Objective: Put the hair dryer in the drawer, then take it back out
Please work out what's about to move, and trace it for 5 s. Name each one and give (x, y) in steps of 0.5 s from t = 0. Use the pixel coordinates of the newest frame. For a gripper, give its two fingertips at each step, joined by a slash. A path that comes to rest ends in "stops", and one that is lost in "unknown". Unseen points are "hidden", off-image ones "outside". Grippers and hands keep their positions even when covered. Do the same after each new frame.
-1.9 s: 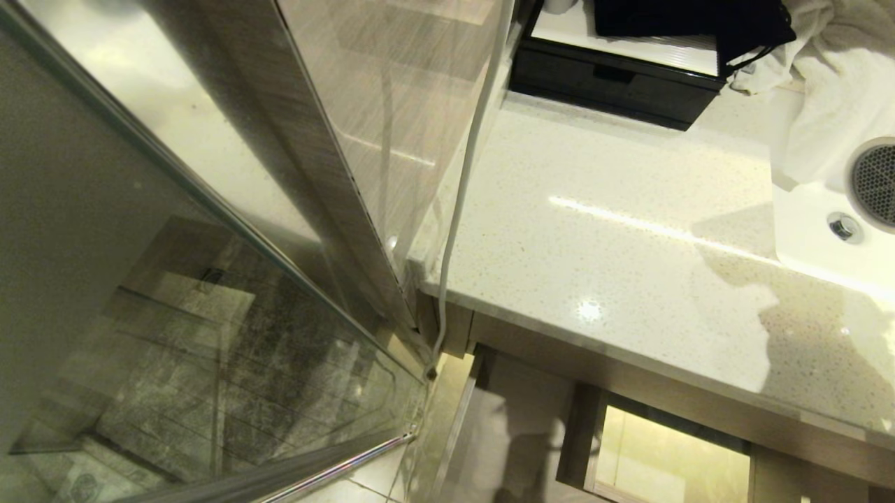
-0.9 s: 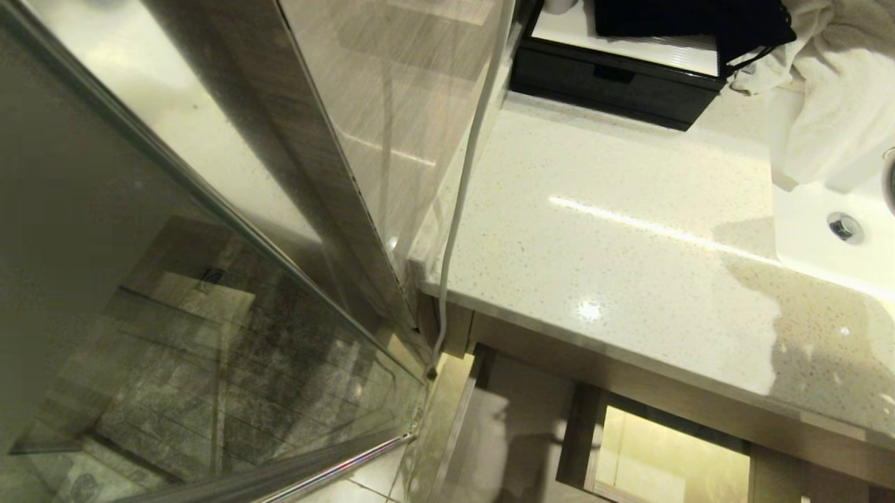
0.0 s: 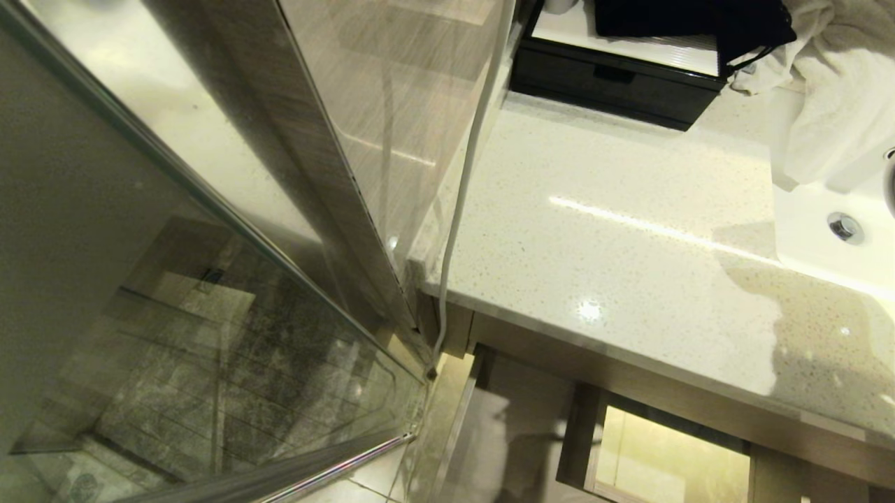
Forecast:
white hair dryer: (892, 182) (888, 193) (875, 194) (847, 202) (815, 215) (782, 223) (766, 222) (755, 221) (754, 220) (749, 219) (738, 215)
robot's right gripper: outside outside outside outside (830, 222)/(852, 206) (781, 234)/(798, 219) (741, 234)/(757, 220) (724, 240)/(757, 211) (717, 246)/(756, 206) (701, 242)/(741, 200) (689, 229)/(729, 189)

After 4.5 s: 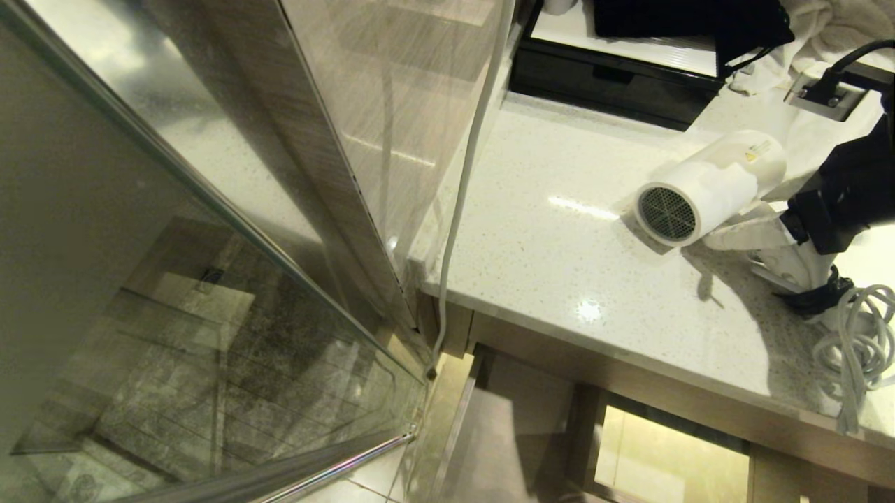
white hair dryer: (750, 219) (739, 215) (736, 212) (768, 198) (820, 169) (845, 157) (870, 146) (881, 140) (884, 137) (886, 135) hidden
robot's right gripper: (702, 242)/(742, 200) (689, 229)/(729, 189) (700, 226)/(719, 204) (729, 213)/(744, 198) (811, 190)/(832, 176) (891, 181)/outside outside outside outside outside outside

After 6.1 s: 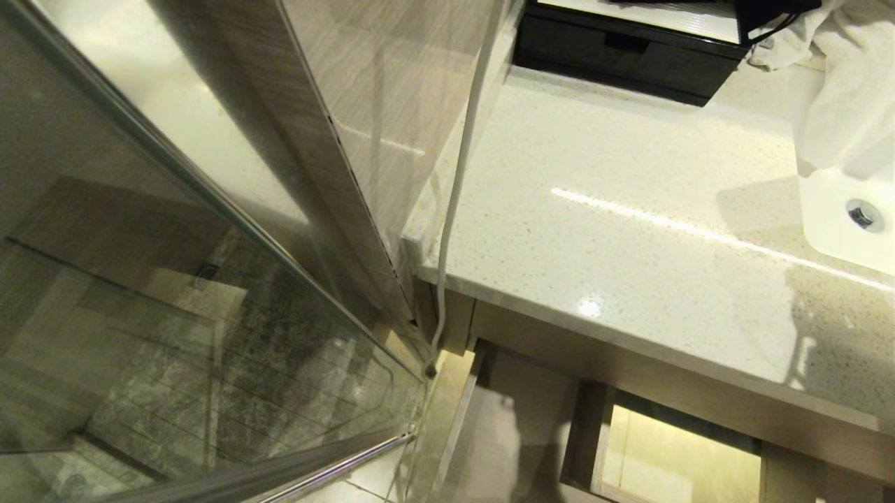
light wooden drawer: (661, 453) (657, 443) (653, 432) (648, 417) (646, 411) (645, 407) (644, 397) (644, 394) (650, 390) (657, 383) (661, 379)

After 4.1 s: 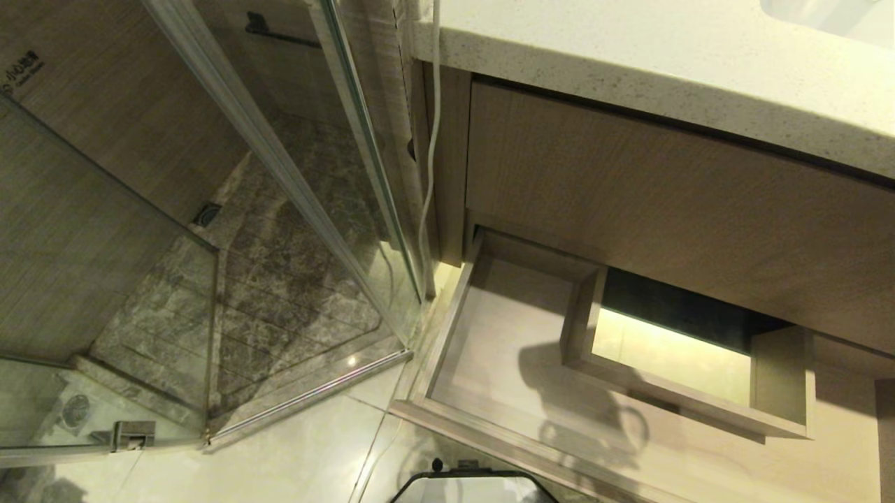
white hair dryer: hidden hidden hidden hidden (889, 231) (892, 239) hidden hidden hidden (877, 217) (824, 240)
light wooden drawer: (652, 388) (658, 382) (661, 379) (661, 379) (661, 379) (661, 378) (646, 374) (615, 365) (572, 355) (538, 347) (538, 347)
robot's right gripper: outside outside outside outside outside outside outside outside outside outside (838, 244)/(872, 236)

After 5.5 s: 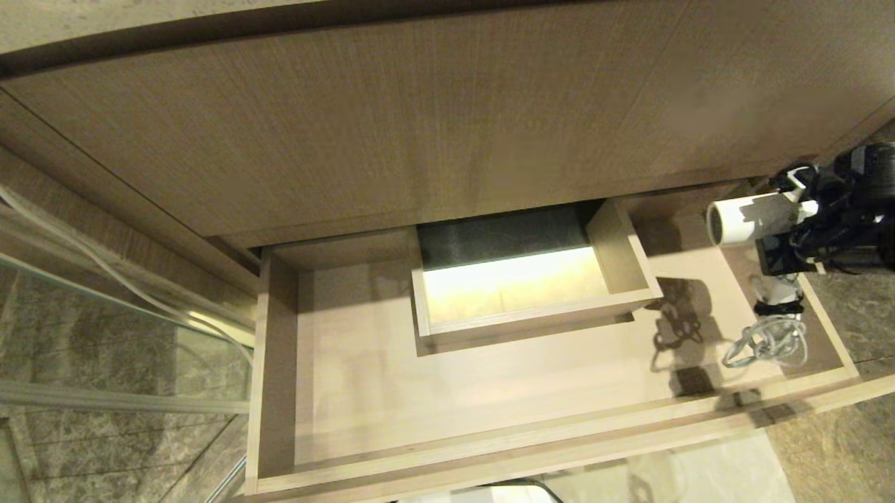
white hair dryer: (766, 265) (724, 258) (703, 284) (699, 286) stops
robot's right gripper: (756, 247)/(782, 242) (718, 238)/(740, 234) (699, 259)/(719, 256) (682, 259)/(720, 253) (721, 225)/(778, 215) outside outside outside outside (885, 408)/(887, 407) (830, 425)/(831, 424)

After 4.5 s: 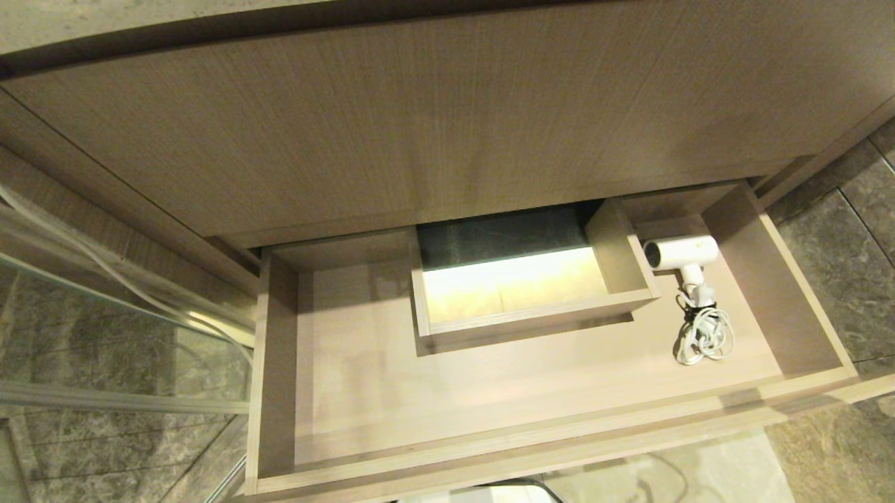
white hair dryer: (695, 289) (695, 289) (695, 289) (682, 261) (663, 223) (647, 191) (642, 178) (642, 177) (644, 183) (647, 187) (650, 191)
light wooden drawer: (538, 347) (538, 347) (538, 347) (531, 319) (521, 282) (513, 250) (510, 235) (509, 233) (511, 241) (512, 246) (513, 249)
robot's right gripper: (891, 405)/(893, 405) (832, 423)/(834, 422) (803, 425)/(804, 425) (785, 394)/(787, 393) (805, 298)/(806, 298) (848, 261)/(850, 261) outside outside (813, 324)/(814, 323) (756, 283)/(757, 283) (744, 259)/(746, 259)

